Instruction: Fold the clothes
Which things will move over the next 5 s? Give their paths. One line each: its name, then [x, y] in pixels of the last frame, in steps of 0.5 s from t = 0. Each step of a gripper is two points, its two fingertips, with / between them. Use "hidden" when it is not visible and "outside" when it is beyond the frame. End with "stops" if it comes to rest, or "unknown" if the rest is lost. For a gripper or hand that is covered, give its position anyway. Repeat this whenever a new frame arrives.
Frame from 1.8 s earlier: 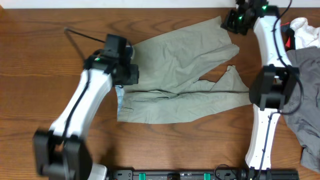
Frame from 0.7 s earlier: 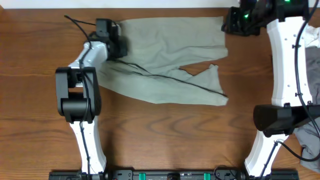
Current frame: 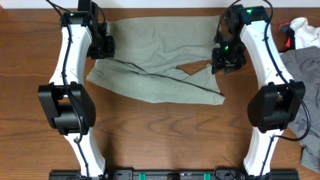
khaki green shorts: [159, 59] [159, 59] [159, 59] [157, 59] [159, 66] [159, 66] [159, 66] [160, 67] [160, 68] [156, 73] [153, 76]
robot's left gripper: [105, 57]/[113, 56] [98, 70]/[106, 69] [85, 65]/[96, 64] [80, 70]/[92, 68] [79, 69]/[93, 67] [87, 60]/[102, 58] [98, 55]/[112, 55] [104, 67]/[105, 67] [99, 82]/[99, 82] [86, 94]/[92, 93] [77, 94]/[87, 92]
robot's right gripper: [213, 74]/[223, 73] [201, 84]/[213, 82] [194, 93]/[202, 90] [181, 103]/[181, 103] [177, 120]/[178, 117] [186, 96]/[191, 92] [194, 90]/[201, 87] [193, 90]/[199, 86] [192, 90]/[199, 87] [194, 92]/[204, 87] [204, 84]/[216, 83]

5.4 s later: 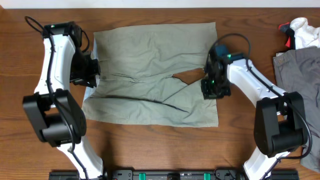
khaki green shorts: [152, 77] [159, 78] [163, 78] [163, 78] [165, 80] [166, 81] stops
robot's left gripper: [94, 86]/[96, 85] [71, 82]/[85, 79] [83, 92]/[96, 88] [108, 114]/[116, 111] [106, 116]/[106, 116] [94, 119]/[94, 119] [108, 95]/[110, 94] [123, 93]/[125, 93] [112, 94]/[115, 94] [108, 83]/[118, 81] [113, 85]/[117, 84]
robot's right gripper: [205, 99]/[208, 99] [231, 105]/[232, 105] [227, 93]/[233, 95] [209, 100]/[217, 101] [210, 115]/[218, 117] [222, 129]/[226, 131] [216, 102]/[224, 105] [215, 95]/[218, 97] [221, 101]/[225, 102] [221, 100]/[232, 103] [221, 102]/[232, 105]

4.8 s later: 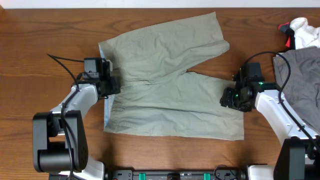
khaki green shorts: [167, 82] [167, 82] [167, 82] [167, 82] [167, 82] [167, 82] [159, 84] [155, 84] [152, 84] [150, 84] [153, 86]
robot's left gripper: [112, 86]/[118, 85] [114, 85]/[117, 85] [116, 85]/[116, 85] [111, 84]/[120, 83] [117, 88]/[118, 88] [115, 82]/[115, 82] [102, 84]/[102, 84] [101, 84]/[102, 84] [97, 81]/[98, 81] [94, 89]/[94, 89] [84, 87]/[94, 85]
robot's right gripper: [221, 101]/[232, 104] [221, 102]/[231, 105] [221, 102]/[231, 105] [221, 102]/[231, 105] [221, 102]/[231, 105] [221, 102]/[231, 105] [221, 102]/[231, 105] [218, 92]/[222, 93] [219, 98]/[221, 99] [219, 96]/[220, 96] [216, 95]/[224, 99]

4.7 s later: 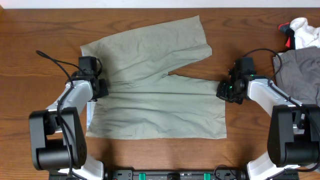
khaki green shorts: [149, 84] [155, 86] [161, 88] stops
robot's left gripper: [93, 92]/[96, 92] [81, 80]/[93, 77] [90, 103]/[103, 99] [98, 133]/[112, 126] [109, 133]/[110, 132] [104, 137]/[115, 129] [103, 141]/[116, 133] stops
robot's right gripper: [217, 95]/[220, 97] [224, 100]/[235, 105] [228, 104]/[241, 109] [226, 113]/[241, 120] [226, 113]/[241, 120] [226, 120]/[242, 127] [223, 137]/[230, 142] [224, 134]/[225, 134] [222, 131]/[235, 139] [221, 138]/[231, 146] [223, 131]/[233, 139]

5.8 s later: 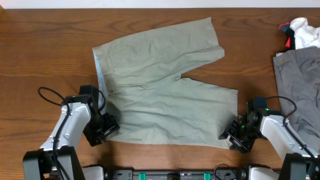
khaki green shorts: [161, 88] [161, 88] [161, 88] [161, 88] [162, 87] [162, 87] [162, 87] [161, 87] [159, 87] [158, 93] [161, 95]
robot's left gripper: [102, 142]/[117, 132] [102, 142]/[117, 132] [102, 141]/[117, 131] [102, 141]/[117, 131] [105, 144]/[120, 134] [106, 143]/[121, 132] [102, 141]/[115, 131] [100, 140]/[108, 134] [104, 135]/[105, 135] [95, 133]/[96, 133] [89, 125]/[89, 124]
robot's right gripper: [220, 138]/[230, 147] [217, 132]/[228, 141] [219, 140]/[232, 151] [224, 141]/[226, 143] [227, 136]/[227, 136] [227, 133]/[227, 133] [227, 132]/[227, 132] [227, 131]/[227, 131] [228, 126]/[228, 126] [240, 120]/[240, 120] [248, 91]/[248, 91]

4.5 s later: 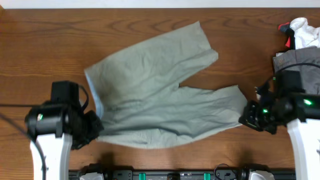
khaki green shorts: [158, 93] [161, 95] [159, 91] [157, 88] [157, 87] [157, 87] [157, 87] [165, 87] stops
robot's left gripper: [95, 133]/[96, 133] [89, 125]/[89, 124] [88, 98]/[89, 98] [84, 83]/[85, 83] [70, 93]/[81, 88] [80, 105]/[97, 98] [95, 110]/[99, 108] [94, 93]/[98, 92] [101, 85]/[105, 84] [113, 100]/[117, 100] [106, 92]/[111, 92]
robot's right gripper: [240, 120]/[240, 120] [248, 91]/[248, 91] [222, 52]/[222, 52] [208, 43]/[208, 43] [211, 52]/[218, 56] [211, 76]/[227, 81] [216, 77]/[220, 78] [234, 91]/[234, 91] [227, 65]/[228, 65] [202, 89]/[202, 89] [228, 104]/[228, 104]

